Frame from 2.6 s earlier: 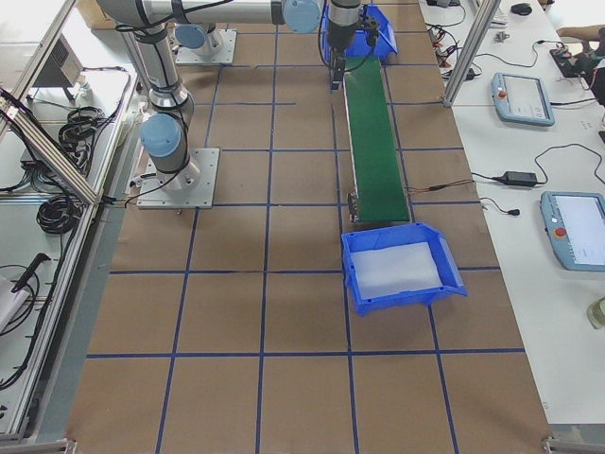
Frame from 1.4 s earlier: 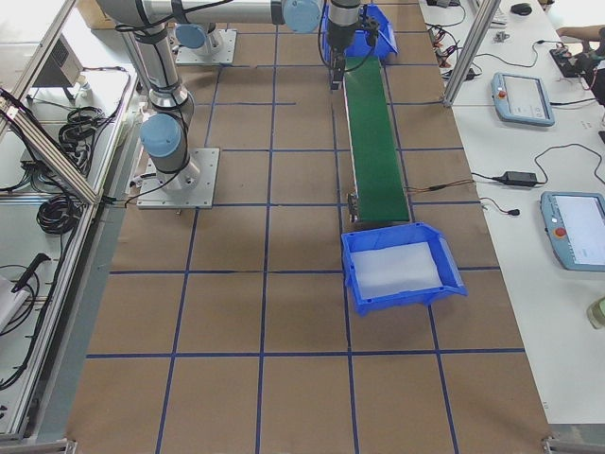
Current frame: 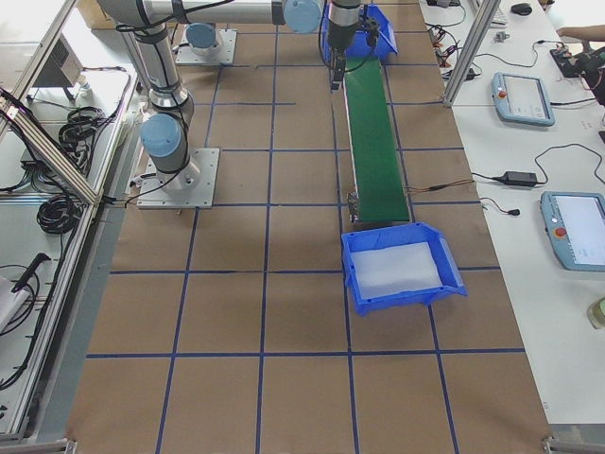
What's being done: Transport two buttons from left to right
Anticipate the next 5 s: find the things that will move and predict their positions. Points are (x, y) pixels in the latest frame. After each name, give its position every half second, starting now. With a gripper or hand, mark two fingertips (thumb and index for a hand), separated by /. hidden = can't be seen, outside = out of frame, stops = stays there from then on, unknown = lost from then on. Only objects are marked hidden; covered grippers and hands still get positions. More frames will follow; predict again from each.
robot's left gripper: outside/(351, 7) (352, 7)/(354, 18) (355, 19)/(356, 30) (354, 29)/(356, 40) (354, 34)/(355, 43) (356, 29)/(356, 33) (353, 4)/(354, 9) (356, 6)/(358, 10) (360, 35)/(362, 40) (357, 57)/(358, 62) (357, 62)/(359, 67)

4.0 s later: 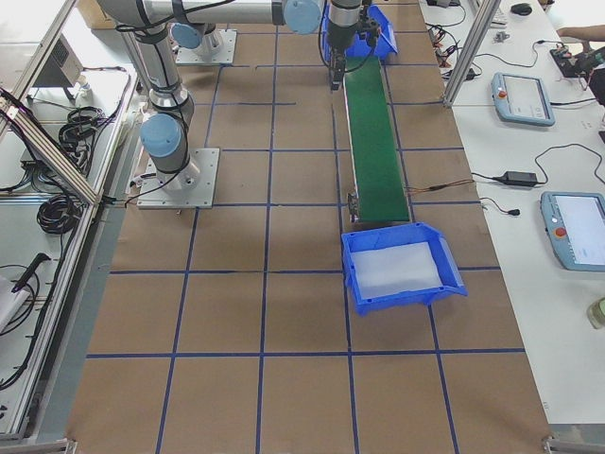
red push button: hidden hidden (367, 62) (367, 65) (367, 69) (367, 72) (367, 75) (367, 77) (368, 80) stops
robot's left gripper: (360, 34)/(362, 38) (357, 56)/(358, 61) (357, 62)/(359, 67) (358, 53)/(362, 65) (364, 25)/(370, 37) (364, 9)/(369, 19) (350, 8)/(354, 19) (340, 15)/(344, 26) (334, 22)/(338, 33) (333, 28)/(336, 39) (332, 31)/(335, 41)
robot's right gripper: (332, 70)/(334, 89) (332, 71)/(334, 89) (332, 71)/(334, 89) (332, 70)/(334, 89) (332, 70)/(334, 89) (335, 72)/(336, 91) (342, 74)/(345, 92) (347, 69)/(354, 86) (353, 72)/(358, 88) stops

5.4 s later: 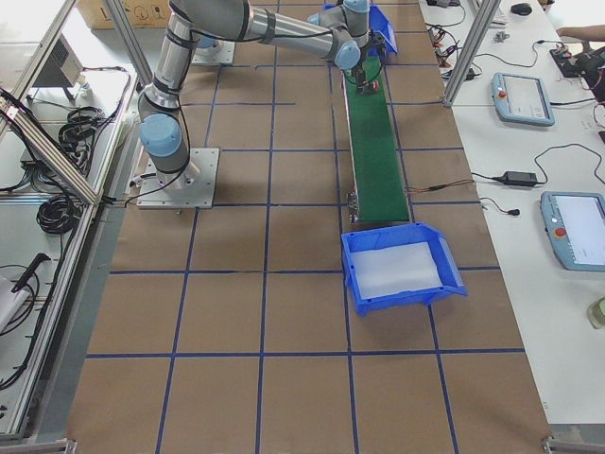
red push button: (368, 86) (369, 89) (373, 90) (380, 111) (382, 139) (378, 172) (366, 212) (368, 236) (375, 255) (378, 265) (378, 271)
yellow push button: hidden hidden hidden hidden hidden hidden (371, 66) (368, 74) (365, 84) (364, 88) (364, 91)
robot's left gripper: (335, 30)/(336, 36) (343, 9)/(345, 14) outside (363, 7)/(365, 12) (368, 37)/(371, 43) (369, 58)/(373, 64) (369, 68)/(372, 74) (367, 63)/(374, 75) (368, 47)/(375, 60) (361, 16)/(365, 28) outside/(348, 6)
robot's right gripper: (354, 76)/(359, 91) (357, 83)/(360, 92) (364, 87)/(366, 92) (377, 96)/(380, 101) (375, 125)/(378, 132) (364, 170)/(368, 179) (350, 207)/(352, 217) (355, 237)/(357, 248) (365, 252)/(366, 262) (364, 259)/(366, 269) (367, 264)/(368, 275)

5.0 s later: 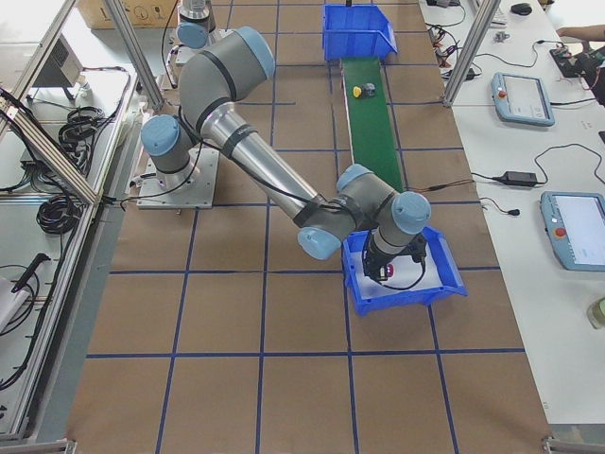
yellow push button: (364, 91) (365, 93) (365, 96) (365, 97) hidden hidden (367, 106) (367, 109) (367, 112) (368, 115) (368, 118)
robot's left gripper: outside/(348, 7) outside outside outside outside stops
robot's right gripper: (367, 264)/(368, 274) (367, 265)/(368, 275) (366, 263)/(368, 276) (372, 248)/(376, 267) (390, 193)/(399, 219) (390, 140)/(403, 163) (387, 101)/(396, 121) (387, 84)/(392, 103) (387, 90)/(390, 108) (377, 101)/(381, 118) (376, 106)/(379, 120)

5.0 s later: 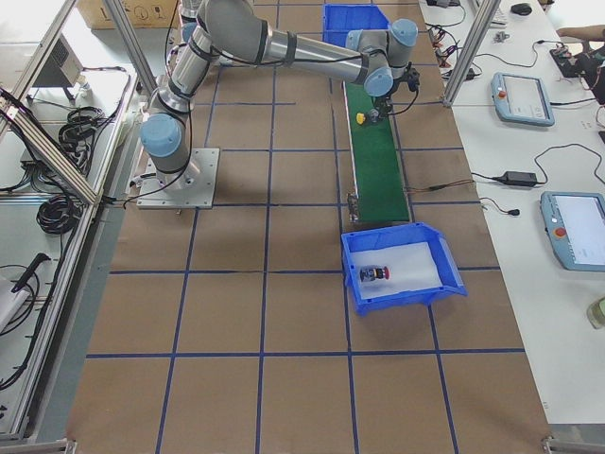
yellow push button: (368, 117) (374, 125) (381, 133) (382, 161) (379, 206) (388, 232) (406, 248) (413, 256) (418, 261) stops
robot's right gripper: (376, 106)/(379, 120) (378, 112)/(380, 119) (390, 117)/(393, 125) (394, 148)/(398, 158) (387, 197)/(391, 208) (400, 223)/(405, 235) (417, 237)/(421, 249) (426, 248)/(430, 260) (427, 250)/(431, 262) (426, 245)/(433, 264) (431, 210)/(442, 233)

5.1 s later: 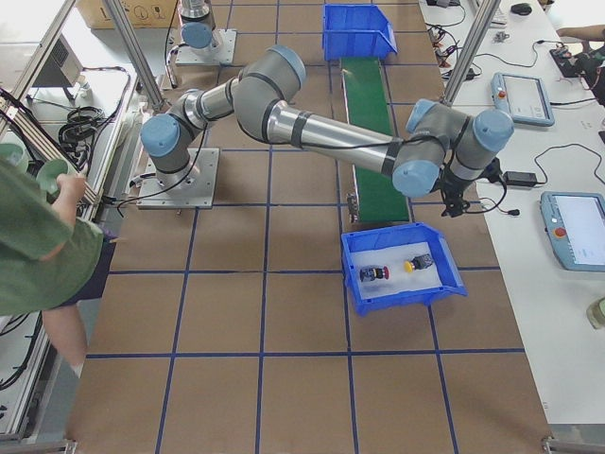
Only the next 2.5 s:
passer-by's hand: (60, 178)/(76, 174) outside outside outside (19, 31)/(13, 44) (35, 30)/(32, 46)
robot's right gripper: (433, 192)/(444, 214) (428, 122)/(436, 142) (409, 72)/(412, 91) (363, 61)/(364, 81) (327, 63)/(327, 84) (316, 58)/(317, 78)

